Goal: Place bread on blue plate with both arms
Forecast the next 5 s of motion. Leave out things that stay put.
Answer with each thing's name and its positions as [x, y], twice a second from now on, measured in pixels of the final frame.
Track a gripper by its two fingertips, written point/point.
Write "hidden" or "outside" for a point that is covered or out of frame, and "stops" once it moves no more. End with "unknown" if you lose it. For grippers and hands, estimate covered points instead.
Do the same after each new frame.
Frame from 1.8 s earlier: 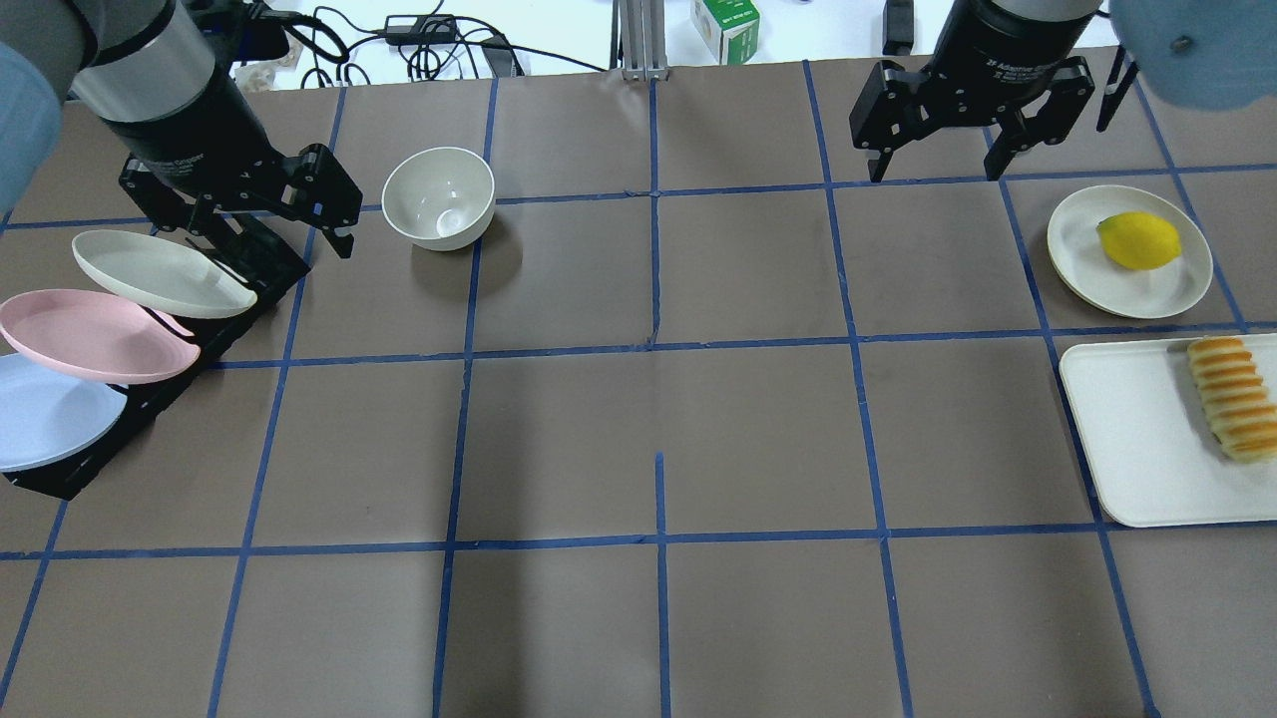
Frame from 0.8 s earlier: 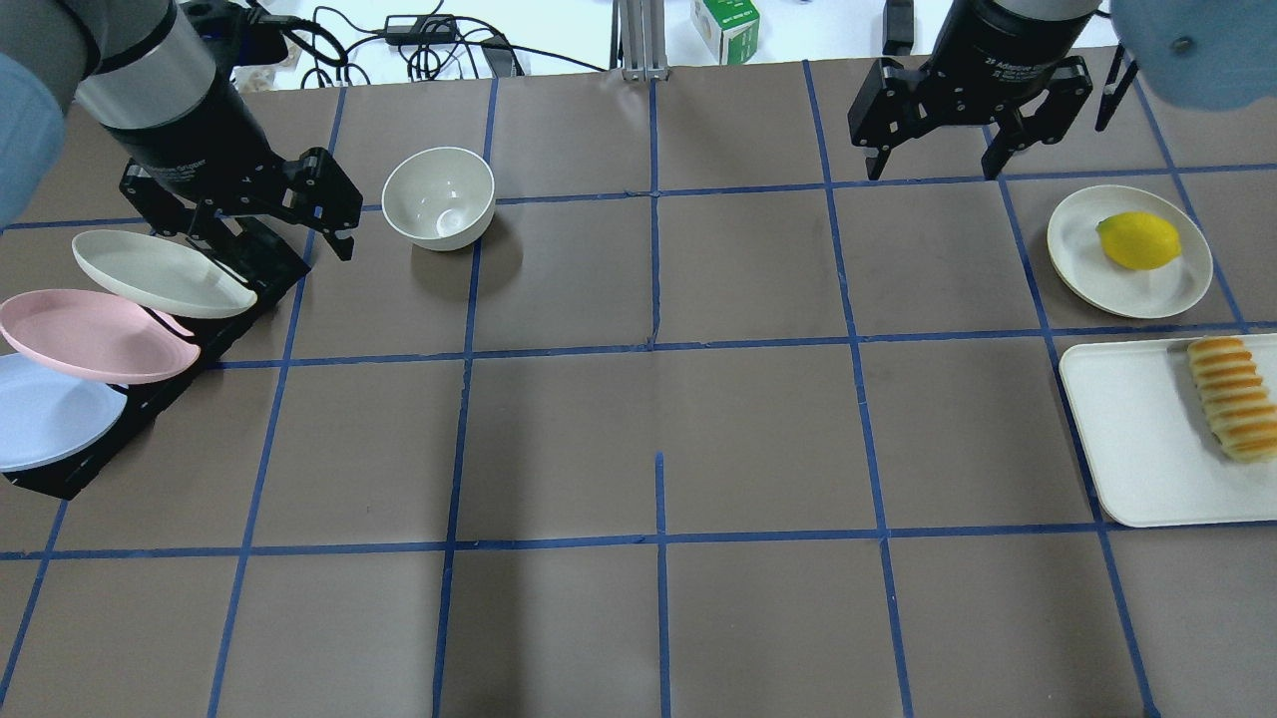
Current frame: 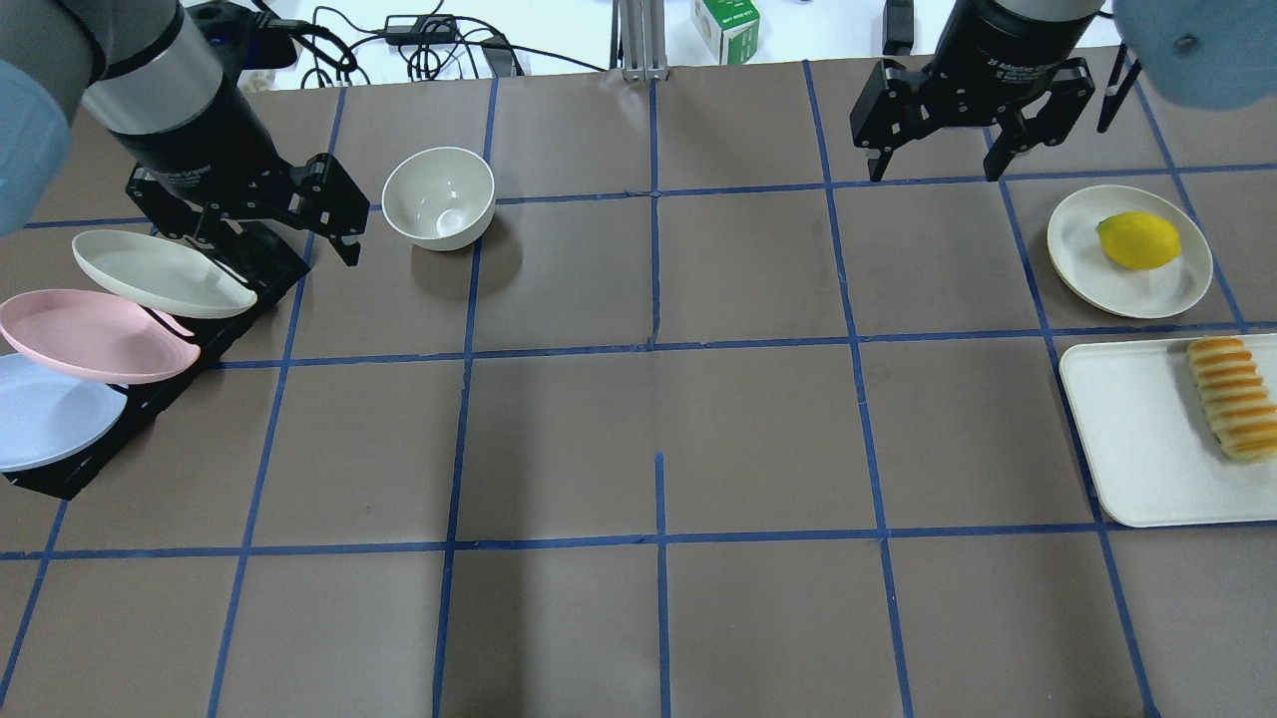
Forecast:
robot's left gripper: [237, 255]/[344, 253] [236, 252]/[342, 247] [134, 247]/[241, 230] outside/[56, 238] outside outside outside outside outside outside outside
robot's right gripper: [877, 173]/[985, 172] [877, 173]/[986, 172] [878, 173]/[986, 172] [880, 172]/[989, 170] [881, 173]/[990, 171] [883, 173]/[991, 171] [883, 174]/[992, 171] [886, 175]/[995, 173] [1014, 202]/[1124, 210] [1136, 285]/[1242, 300] [1198, 340]/outside

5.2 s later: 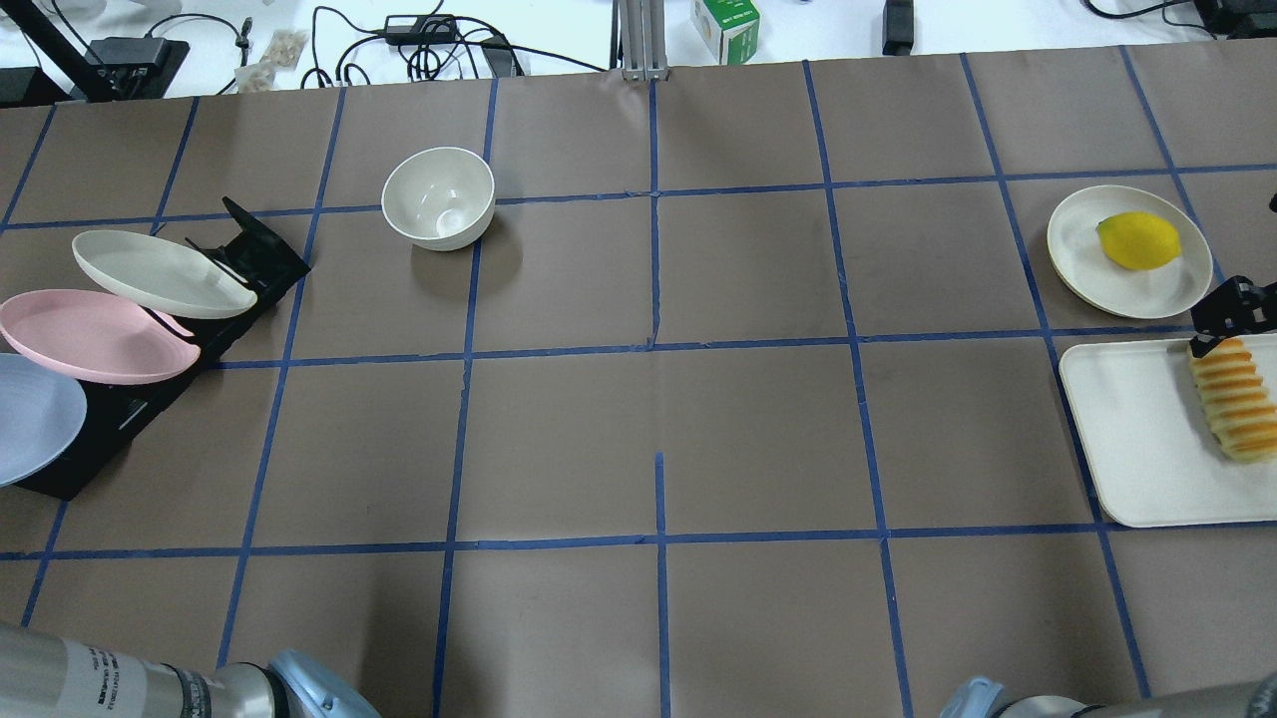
blue plate: [8, 419] [1, 428] [113, 369] [238, 302] [364, 235] [557, 247] [637, 288] [661, 323] [664, 334] stops
ridged golden bread: [1235, 397] [1235, 397] [1237, 398] [1240, 398] [1243, 399] [1259, 397] [1263, 345] [1164, 307] [1029, 301] [889, 301] [803, 327]
robot's left gripper: outside outside outside outside [228, 228]/[228, 228] [470, 263]/[470, 263] [557, 300]/[557, 300] [583, 337]/[583, 337] [572, 348]/[594, 339] [501, 288]/[571, 262] [362, 224]/[448, 218]
robot's right gripper: [1210, 346]/outside [1220, 343]/outside [1212, 357]/outside [1225, 380]/outside [1228, 388]/outside [1263, 387]/outside [1270, 333]/outside [1168, 287]/[1180, 286] [1030, 267]/[1040, 267] [888, 274]/[898, 274] [747, 321]/[757, 322]

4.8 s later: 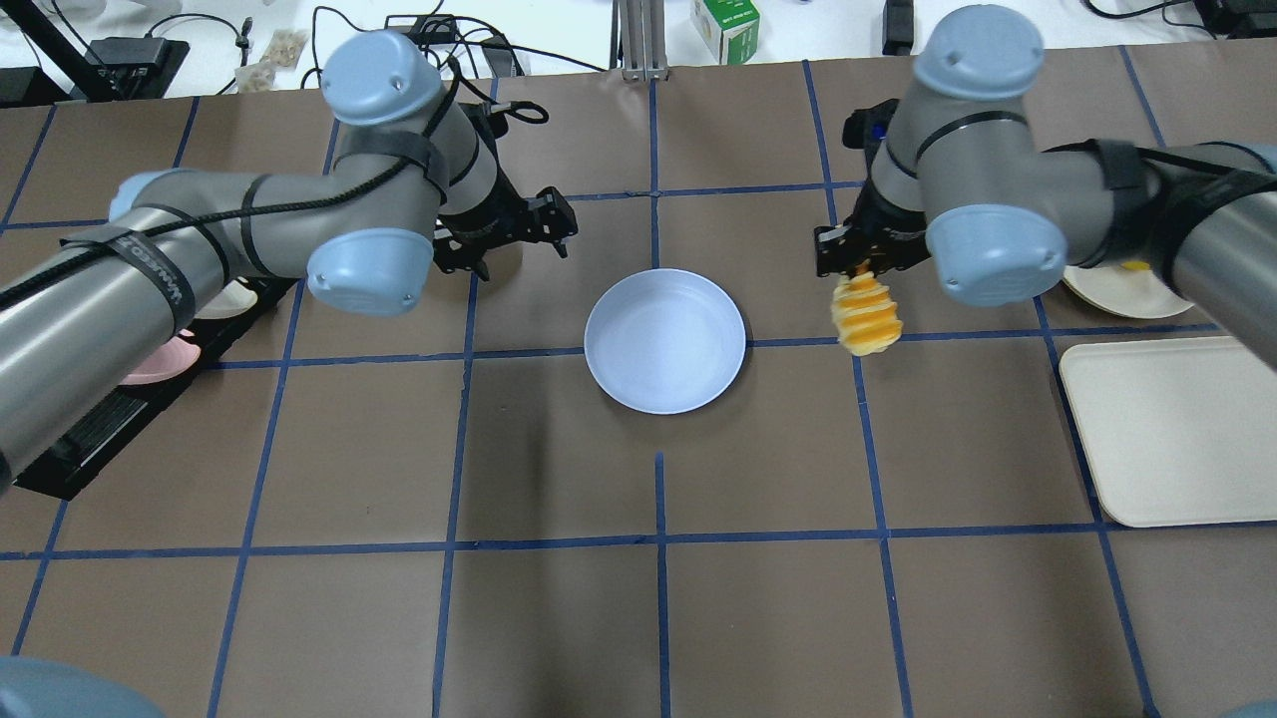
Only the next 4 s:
ridged golden bread: [864, 305] [711, 356] [680, 351] [675, 345] [670, 339] stops
robot's left gripper: [413, 241]/[493, 230] [300, 222]/[396, 218] [295, 237]/[396, 229] [270, 249]/[375, 241] [250, 258]/[356, 251] [242, 263]/[349, 255] stops
robot's right gripper: [785, 304]/[795, 304] [712, 336]/[721, 337] [681, 330]/[696, 333] [658, 321]/[719, 334] [668, 298]/[739, 310] [742, 199]/[826, 201] [833, 183]/[939, 175] [834, 170]/[944, 165] [837, 190]/[937, 176]

